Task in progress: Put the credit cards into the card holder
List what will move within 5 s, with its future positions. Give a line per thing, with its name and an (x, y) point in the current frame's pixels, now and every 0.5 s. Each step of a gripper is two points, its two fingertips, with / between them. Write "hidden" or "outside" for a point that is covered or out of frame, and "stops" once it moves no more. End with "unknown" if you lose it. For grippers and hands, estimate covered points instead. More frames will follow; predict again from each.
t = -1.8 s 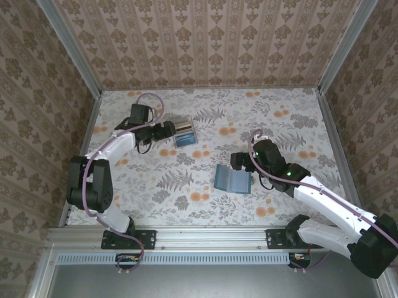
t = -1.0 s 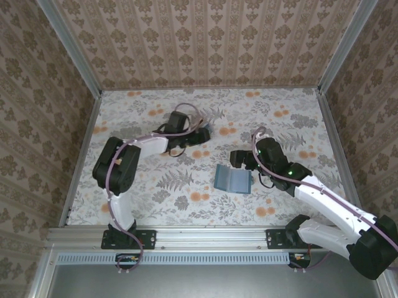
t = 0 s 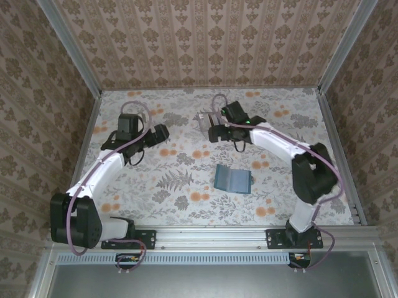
clear plastic card box: (211, 123) (212, 123) (214, 123) (215, 122) (216, 122) (219, 122) (221, 121) stops
orange card with black stripe: (211, 121) hidden hidden hidden hidden hidden hidden hidden (235, 179) (236, 182) (229, 182)
robot's left gripper: (148, 138)/(166, 129) (139, 149)/(159, 143) (143, 151)/(163, 147) (144, 149)/(164, 146) (145, 149)/(165, 146) (144, 150)/(164, 147) (147, 149)/(167, 146) (176, 146)/(193, 151) (201, 158)/(215, 170) (203, 156)/(217, 166) (195, 159)/(207, 166)
robot's right gripper: (212, 134)/(232, 132) (205, 126)/(224, 121) (211, 122)/(227, 117) (215, 123)/(228, 117) (218, 121)/(228, 116) (224, 118)/(224, 118) (222, 115)/(222, 115) (235, 138)/(235, 138) (240, 178)/(240, 179) (240, 183)/(240, 183) (235, 184)/(235, 184)

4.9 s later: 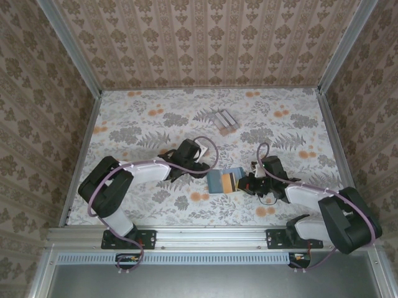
orange card with black stripe: (230, 183) (227, 179) (224, 178) (223, 178) (221, 178) (220, 179) (215, 180) stops
robot's left gripper: (196, 158)/(208, 165) (197, 170)/(205, 174) (203, 174)/(205, 175) stops
robot's right gripper: (235, 185)/(236, 185) (232, 181)/(233, 182) (229, 180)/(230, 181) (230, 176)/(231, 176) (227, 180)/(228, 180) (226, 182)/(226, 182) (220, 183)/(220, 184) (217, 183)/(220, 184) (213, 182)/(219, 184) (211, 183)/(217, 184) (214, 183)/(222, 184)

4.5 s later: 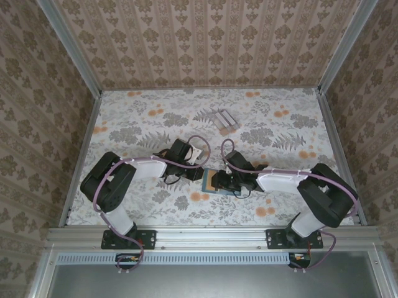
robot's right gripper: (211, 183)/(217, 184) (213, 183)/(222, 184) (211, 183)/(217, 184) (212, 180)/(222, 182) (217, 180)/(228, 182) (228, 186)/(240, 189) (226, 187)/(236, 189) (229, 186)/(239, 188) (224, 184)/(234, 186) stops

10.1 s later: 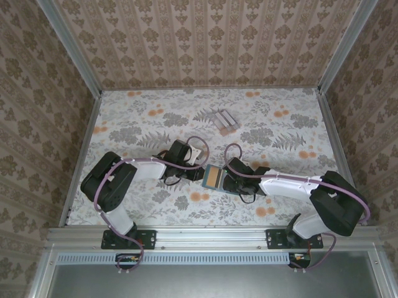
robot's left gripper: (204, 172)/(206, 173) (204, 172)/(206, 173) (204, 172)/(206, 173) (204, 172)/(206, 173) (198, 170)/(200, 170) (182, 164)/(185, 163) (181, 164)/(184, 163) (182, 164)/(186, 164) (183, 166)/(188, 166) stops
robot's right gripper: (226, 183)/(234, 185) (226, 183)/(232, 185) (225, 182)/(230, 183) (220, 178)/(227, 180) (214, 173)/(221, 175) (204, 173)/(212, 175) (206, 144)/(218, 144) (215, 119)/(232, 116) (221, 121)/(237, 116) (225, 119)/(240, 113) (228, 117)/(241, 111)

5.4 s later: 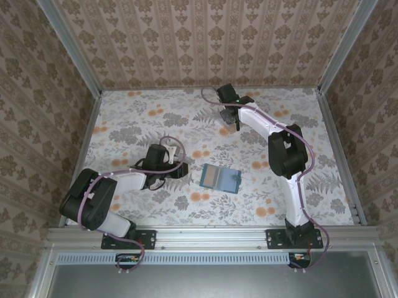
orange printed card: hidden hidden hidden (229, 164) (226, 176) (224, 177) (221, 177) (221, 176) (222, 177) (223, 179) (224, 180)
robot's left gripper: (184, 166)/(189, 166) (185, 166)/(190, 166) (194, 167)/(199, 168) (202, 172)/(205, 173) stops
robot's right gripper: (231, 114)/(237, 111) (232, 112)/(232, 112) (228, 127)/(229, 127) (231, 169)/(232, 169) (228, 177)/(229, 177) (225, 178)/(225, 178) (222, 180)/(223, 181) (224, 177)/(224, 178) (220, 181)/(222, 183) (226, 185)/(229, 187) (228, 185)/(228, 185)

